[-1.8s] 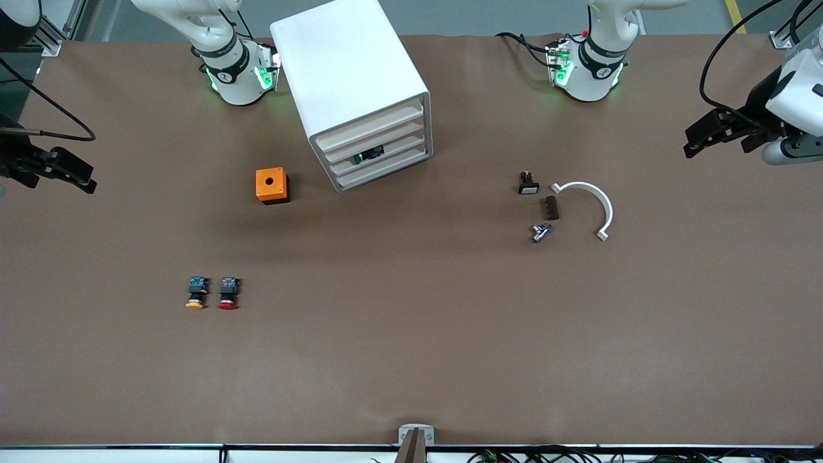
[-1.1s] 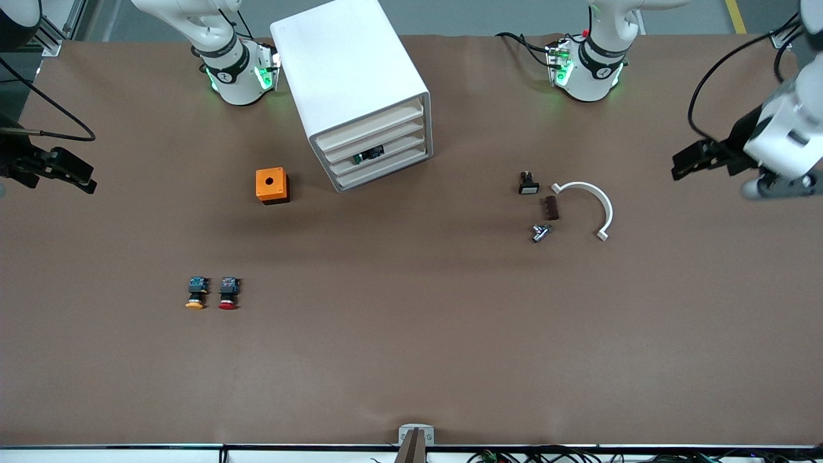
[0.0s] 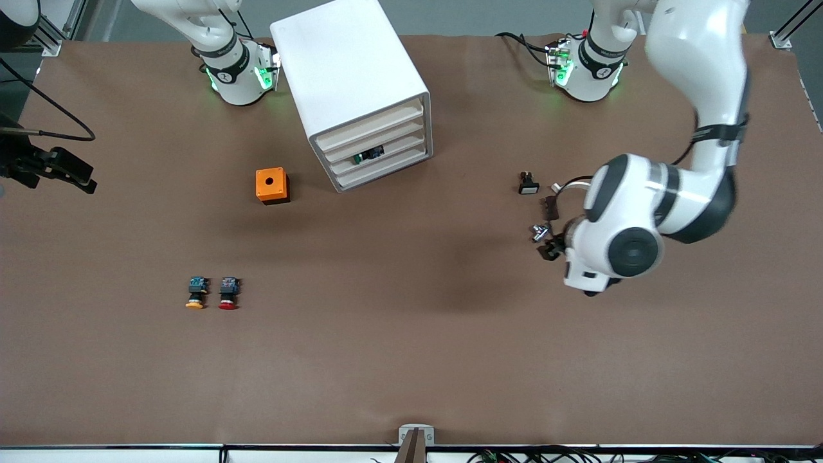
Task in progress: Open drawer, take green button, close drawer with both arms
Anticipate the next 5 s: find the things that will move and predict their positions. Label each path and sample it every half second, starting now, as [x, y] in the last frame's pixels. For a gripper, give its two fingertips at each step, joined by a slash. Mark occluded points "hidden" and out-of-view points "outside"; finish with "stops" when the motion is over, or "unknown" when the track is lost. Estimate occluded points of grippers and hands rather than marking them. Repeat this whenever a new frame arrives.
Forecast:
white drawer: [360, 120] [360, 120] [360, 120] [360, 120] [360, 120] [360, 120] [365, 130] [377, 155] [382, 165] stops
green push button: [368, 156] [368, 156] [368, 156] [368, 156] [368, 156] [368, 156] [373, 165] [386, 191] [391, 201] stops
robot's left gripper: [548, 242]/[581, 220] [491, 229]/[508, 198] [465, 219]/[473, 187] [433, 200]/[432, 176] [407, 167]/[403, 153] [396, 150]/[393, 139] [398, 155]/[397, 151] [418, 194]/[417, 189] [430, 222]/[425, 198] [487, 263]/[484, 230] [539, 289]/[540, 250]
robot's right gripper: [39, 184]/[92, 189] [39, 184]/[92, 189] [39, 184]/[92, 189] [39, 184]/[92, 189] [41, 185]/[93, 190] [41, 185]/[93, 190] [41, 185]/[93, 190] [53, 189]/[104, 194] [106, 197]/[149, 208] [189, 197]/[227, 216] [274, 197]/[303, 223]

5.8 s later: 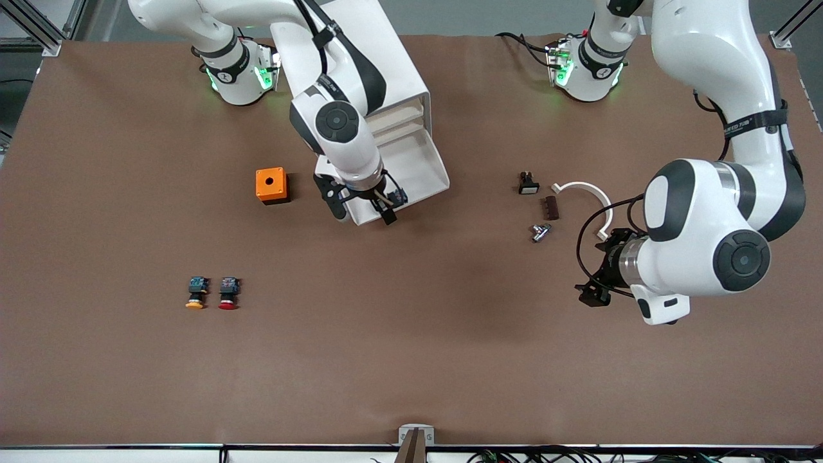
white drawer: [382, 165] [382, 165] [382, 165] [382, 165] [382, 165] [382, 165] [379, 158] [372, 145] [364, 128] [360, 120] [360, 120]
green push button: [391, 201] [391, 201] [391, 201] [390, 201] [357, 218] [297, 250] [267, 273] [260, 290] stops
robot's left gripper: [580, 287]/[598, 250] [588, 281]/[609, 244] [564, 273]/[589, 238] [530, 274]/[557, 243] [488, 278]/[516, 252] [438, 265]/[467, 246] [411, 232]/[442, 218] [386, 201]/[416, 188] [367, 174]/[396, 159] [369, 180]/[398, 164] [459, 263]/[489, 240]
robot's right gripper: [370, 190]/[388, 218] [384, 186]/[402, 213] [387, 187]/[401, 207] [392, 191]/[400, 202] [362, 204]/[374, 214] [285, 241]/[299, 247] [254, 274]/[267, 276] [253, 285]/[266, 286] [245, 289]/[269, 291] [210, 298]/[244, 300] [144, 293]/[183, 294]

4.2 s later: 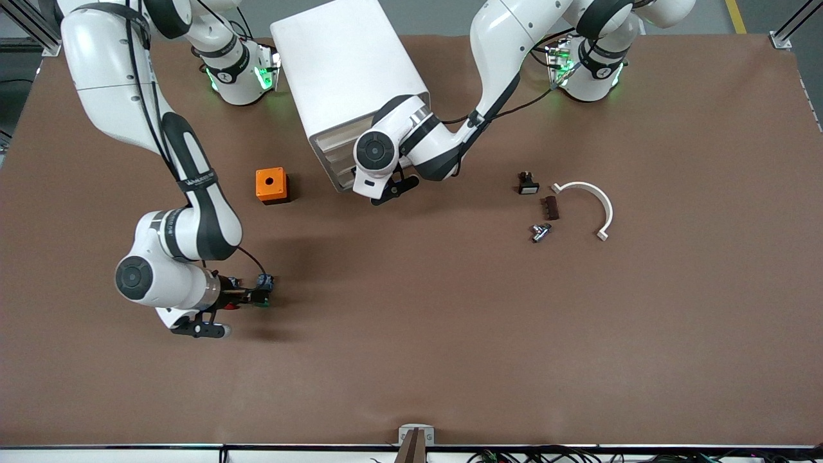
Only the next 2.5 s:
robot's left gripper: [365, 170]/[394, 155] [399, 217]/[428, 199] [517, 287]/[549, 263] [652, 269]/[694, 250] [689, 202]/[741, 189] [690, 139]/[744, 131]
robot's right gripper: [228, 296]/[261, 299] [181, 300]/[217, 302] [107, 265]/[151, 267] [66, 199]/[115, 205] [63, 187]/[112, 194] [64, 184]/[113, 191]

